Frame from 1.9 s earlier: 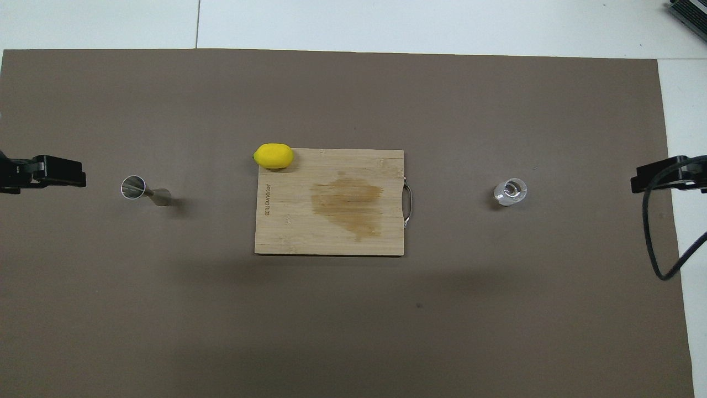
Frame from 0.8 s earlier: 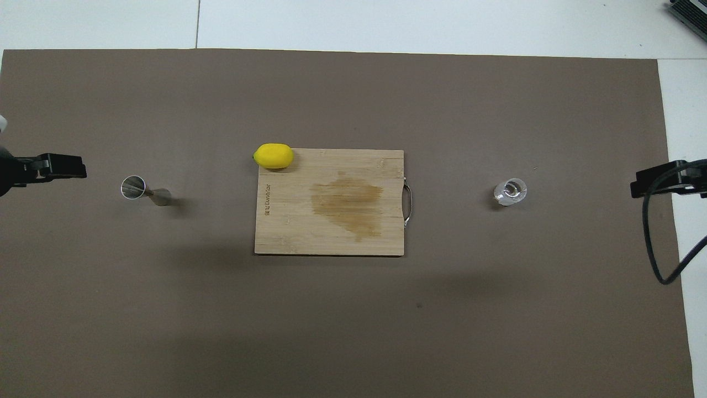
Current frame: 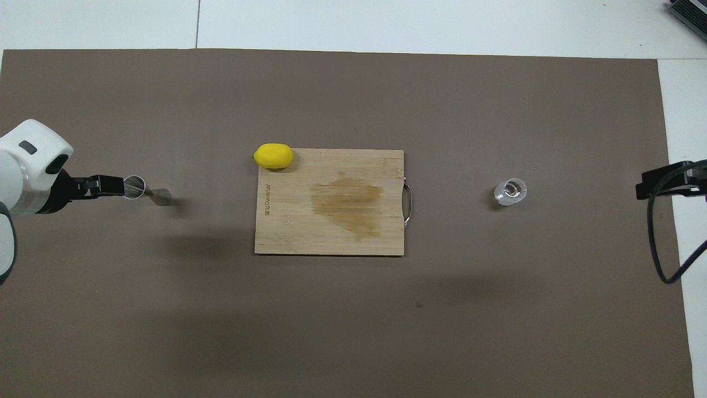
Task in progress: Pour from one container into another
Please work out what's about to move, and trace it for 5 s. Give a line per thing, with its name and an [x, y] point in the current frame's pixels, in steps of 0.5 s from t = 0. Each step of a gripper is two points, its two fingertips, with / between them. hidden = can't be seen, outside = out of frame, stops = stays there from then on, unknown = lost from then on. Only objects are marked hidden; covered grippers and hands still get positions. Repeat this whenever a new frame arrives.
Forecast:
robot's left gripper: [119, 188]/[70, 195] [123, 204]/[72, 210] [122, 200]/[71, 204] [93, 192]/[48, 187] [82, 201]/[53, 173] [89, 202]/[70, 168] [97, 201]/[84, 169] [113, 200]/[104, 163] [122, 213]/[117, 175] [129, 209]/[122, 169] [133, 209]/[126, 169]
robot's right gripper: outside/[642, 191] [693, 206]/[636, 191] [641, 217]/[608, 189] [620, 219]/[597, 182] [592, 211]/[582, 164] [575, 202]/[573, 153] [570, 195]/[572, 149] [577, 201]/[578, 155] [571, 215]/[567, 171] [558, 210]/[556, 172] [538, 202]/[538, 165]

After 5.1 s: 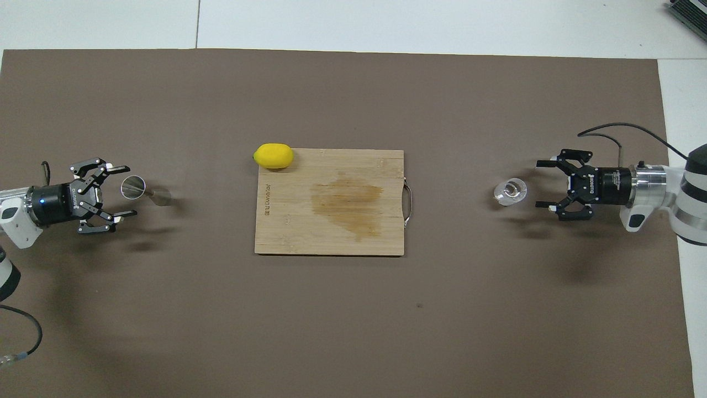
steel jigger: [145, 191] [145, 191] [145, 191] [145, 191] [145, 192] [145, 190] [179, 191] [210, 192] [254, 190] [301, 188] [339, 189]
robot's left gripper: [133, 210]/[127, 169] [139, 211]/[134, 170] [142, 209]/[138, 171] [143, 205]/[139, 174] [144, 199]/[141, 177] [145, 195]/[142, 173] [179, 197]/[179, 174] [208, 198]/[210, 175] [261, 198]/[260, 174] [314, 193]/[311, 171] [359, 194]/[353, 172]
robot's right gripper: [532, 201]/[533, 163] [519, 206]/[520, 170] [513, 209]/[514, 173] [509, 210]/[510, 174] [505, 206]/[506, 176] [505, 205]/[506, 175] [501, 204]/[502, 173] [504, 206]/[503, 176] [506, 206]/[505, 176] [504, 203]/[504, 179] [503, 200]/[503, 180]

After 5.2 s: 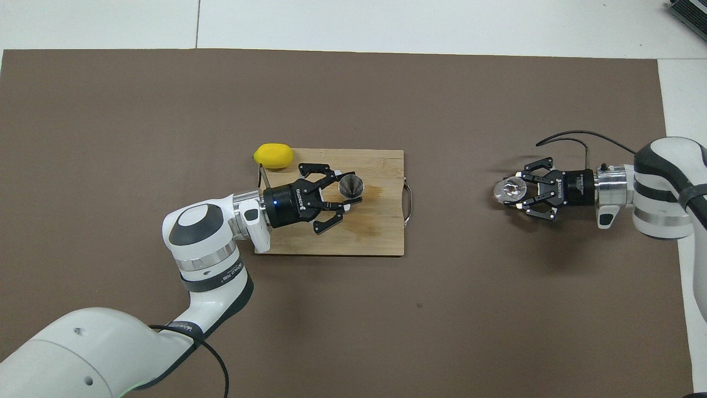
small clear glass: [510, 190] [508, 182] [504, 167] [489, 161] [458, 156] [431, 157] [417, 165] [406, 174] [397, 180] [393, 182] [388, 180]
robot's left gripper: [366, 195]/[359, 174] [374, 197]/[366, 176] [375, 200]/[367, 179] [374, 200]/[367, 179] [370, 211]/[356, 171] [357, 213]/[342, 173] [320, 216]/[308, 176] [258, 228]/[251, 185] [168, 253]/[168, 208] [63, 266]/[74, 218] [7, 254]/[27, 205]
robot's right gripper: [503, 200]/[503, 180] [503, 192]/[503, 172] [497, 178]/[497, 157] [483, 174]/[483, 151] [458, 169]/[457, 145] [422, 173]/[420, 148] [400, 179]/[399, 155] [403, 188]/[401, 164] [396, 195]/[393, 171] [394, 197]/[391, 174] [389, 194]/[387, 170]

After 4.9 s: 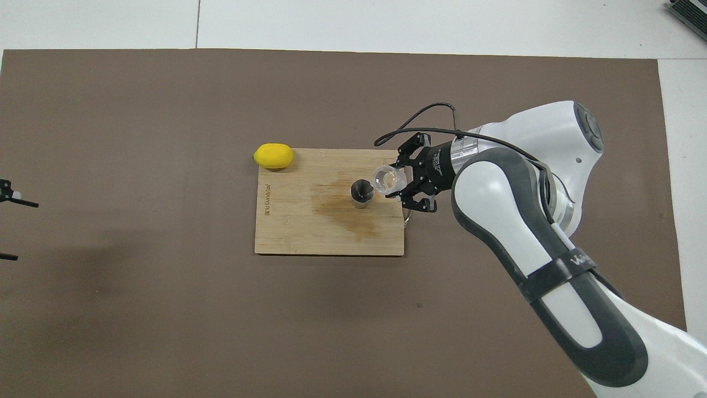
robot's left gripper: [15, 256]/[34, 207] outside/[4, 195] [27, 241]/[44, 185] [24, 247]/[9, 191] [29, 234]/outside outside outside [20, 166]/outside [38, 154]/outside [48, 155]/outside [38, 157]/outside

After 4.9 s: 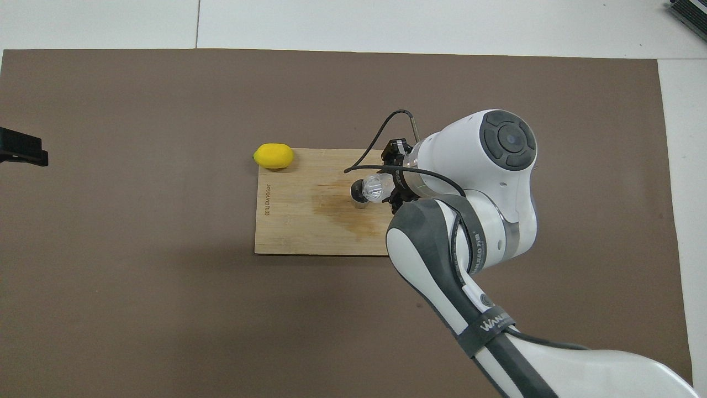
small clear glass: [377, 188] [377, 189] [377, 188] [380, 185] [384, 176] [397, 159] [433, 144] [481, 146] [492, 165] [500, 174] [496, 180]
robot's left gripper: [39, 157]/outside [37, 160]/outside [38, 160]/outside [39, 160]/outside [39, 160]/outside [42, 160]/outside [44, 163]/outside [46, 163]/outside [47, 166]/outside stops
robot's right gripper: [387, 197]/[382, 173] [387, 198]/[382, 174] [386, 198]/[382, 174] [387, 196]/[384, 172] [386, 189]/[385, 165] [396, 175]/[396, 150] [428, 157]/[431, 133] [475, 159]/[478, 135] [484, 176]/[484, 154] [494, 183]/[495, 162] [488, 189]/[490, 169]

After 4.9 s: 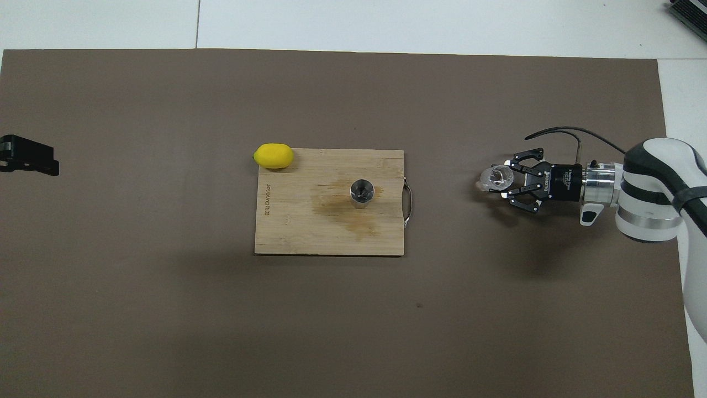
small clear glass: [495, 179] [503, 187] [504, 189] [501, 194] stops
robot's right gripper: [489, 188]/[491, 168] [493, 197]/[495, 177] [495, 201]/[497, 181] [493, 206]/[493, 185] [493, 206]/[494, 186] [495, 211]/[495, 182] [498, 215]/[498, 178] [517, 216]/[514, 176] [561, 220]/[546, 180] [598, 201]/[561, 177] [627, 175]/[580, 165]

